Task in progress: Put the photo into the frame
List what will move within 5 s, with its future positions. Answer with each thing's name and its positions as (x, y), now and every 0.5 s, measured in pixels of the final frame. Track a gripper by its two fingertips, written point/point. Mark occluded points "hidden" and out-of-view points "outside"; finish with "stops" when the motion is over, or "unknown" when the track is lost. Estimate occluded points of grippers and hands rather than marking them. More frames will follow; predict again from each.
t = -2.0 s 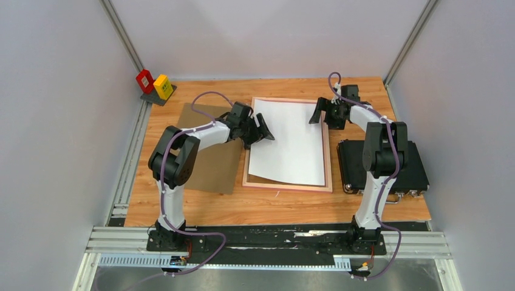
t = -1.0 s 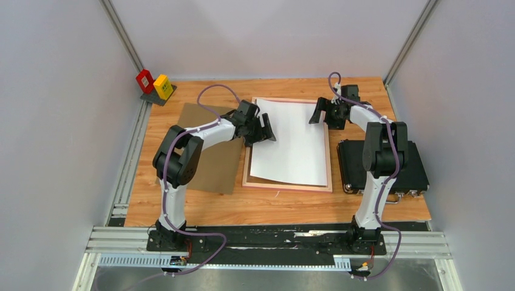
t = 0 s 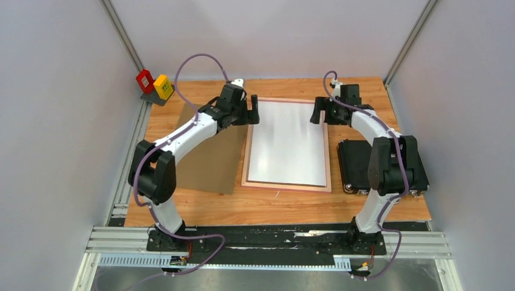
robot's left gripper: (238, 119)/(259, 118) (202, 108)/(225, 112) (186, 115)/(209, 119) (178, 116)/(201, 118) (158, 130)/(180, 129) (148, 143)/(169, 140) (149, 142)/(169, 139) (151, 142)/(171, 140) (156, 142)/(174, 139) (162, 142)/(179, 138) (169, 141)/(184, 138)
robot's right gripper: (311, 121)/(329, 121) (288, 140)/(305, 130) (284, 146)/(299, 134) (283, 144)/(299, 133) (258, 124)/(275, 113) (231, 132)/(247, 126) (228, 146)/(243, 144) (228, 148)/(244, 146) (231, 147)/(248, 145) (230, 146)/(248, 145) (227, 145)/(244, 146)

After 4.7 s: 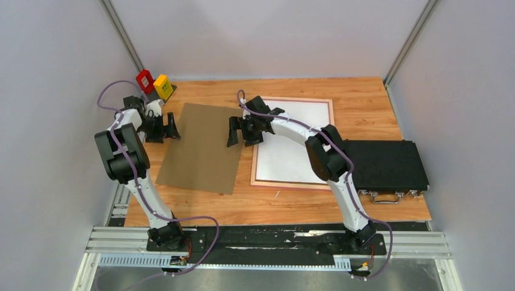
brown backing board: (205, 148) (205, 148) (206, 149) (205, 146) (209, 137) (215, 132) (220, 131) (221, 130) (216, 132) (205, 130) (203, 130)
robot's left gripper: (164, 141)/(180, 138) (172, 142)/(186, 138) (172, 142)/(185, 139) (170, 140)/(183, 137) (178, 118)/(191, 119) (194, 111)/(204, 115) (210, 119)/(219, 123) (211, 123)/(219, 125) (206, 123)/(206, 123) (196, 121)/(196, 121) (185, 120)/(185, 120)
robot's right gripper: (229, 146)/(246, 146) (227, 145)/(244, 146) (227, 145)/(243, 146) (228, 144)/(244, 146) (228, 145)/(244, 146) (229, 145)/(243, 147) (232, 145)/(242, 147) (234, 145)/(243, 147) (236, 144)/(245, 146) (238, 140)/(248, 140) (239, 134)/(250, 134)

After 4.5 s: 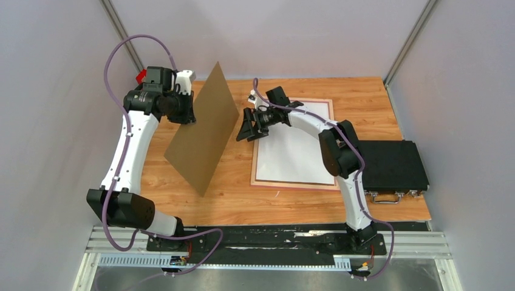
brown backing board: (204, 130) (202, 130) (201, 130) (199, 129) (197, 128) (195, 128) (195, 129) (197, 129) (202, 130) (209, 132) (217, 135)
robot's left gripper: (194, 121)/(194, 121) (185, 119)/(185, 119) (189, 120)/(189, 120) (192, 121)/(192, 121) (189, 121)/(189, 121) (189, 119)/(189, 119) (187, 118)/(196, 119) (187, 118)/(203, 118) (196, 123)/(212, 125) (198, 125)/(214, 128) (195, 125)/(213, 129)
robot's right gripper: (238, 139)/(248, 139) (239, 134)/(250, 133) (235, 130)/(250, 131) (235, 122)/(251, 123) (227, 98)/(242, 101) (224, 103)/(239, 107) (223, 104)/(238, 107) (224, 105)/(239, 108) (217, 108)/(231, 111) (211, 109)/(222, 112) (213, 113)/(226, 117)

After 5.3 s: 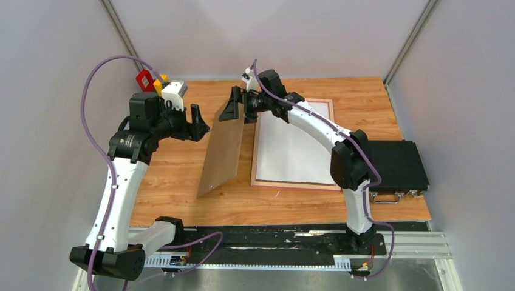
brown backing board: (223, 138) (227, 140) (233, 141) (249, 129) (285, 106) (321, 103) (333, 114) (336, 121) stops
robot's left gripper: (190, 124)/(210, 128) (186, 123)/(207, 127) (183, 123)/(204, 129) (190, 123)/(210, 129) (199, 119)/(217, 124) (218, 118)/(237, 124) (243, 123)/(261, 128) (250, 131)/(262, 134) (254, 133)/(262, 134) (256, 134)/(260, 134) (250, 135)/(253, 135)
robot's right gripper: (220, 119)/(234, 122) (241, 125)/(241, 125) (248, 126)/(248, 126) (268, 116)/(268, 116) (301, 99)/(301, 99) (351, 98)/(351, 98) (361, 112)/(361, 112) (365, 117)/(365, 117) (363, 120)/(363, 120) stops

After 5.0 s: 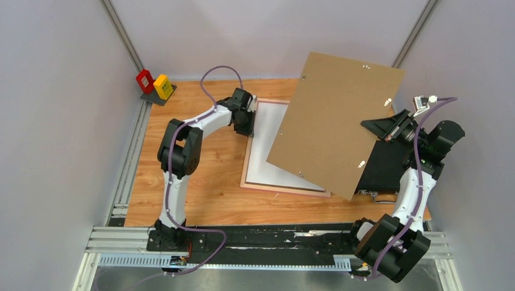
white photo sheet: (288, 145) (270, 148) (262, 148) stops
light wooden picture frame: (288, 147) (270, 149) (262, 150) stops
brown backing board: (336, 124) (316, 129) (297, 133) (283, 136) (272, 139) (265, 140) stops
robot's left gripper: (249, 135)/(252, 135) (226, 138)/(229, 138) (223, 141)/(226, 141) (220, 140)/(231, 137) (206, 133)/(224, 128) (198, 130)/(217, 126) stops
robot's right gripper: (362, 121)/(362, 121) (344, 122)/(344, 123) (320, 121)/(321, 121) (306, 121)/(306, 121) (291, 126)/(291, 126) (287, 124)/(287, 124) (285, 124)/(285, 124) (285, 126)/(285, 126) stops

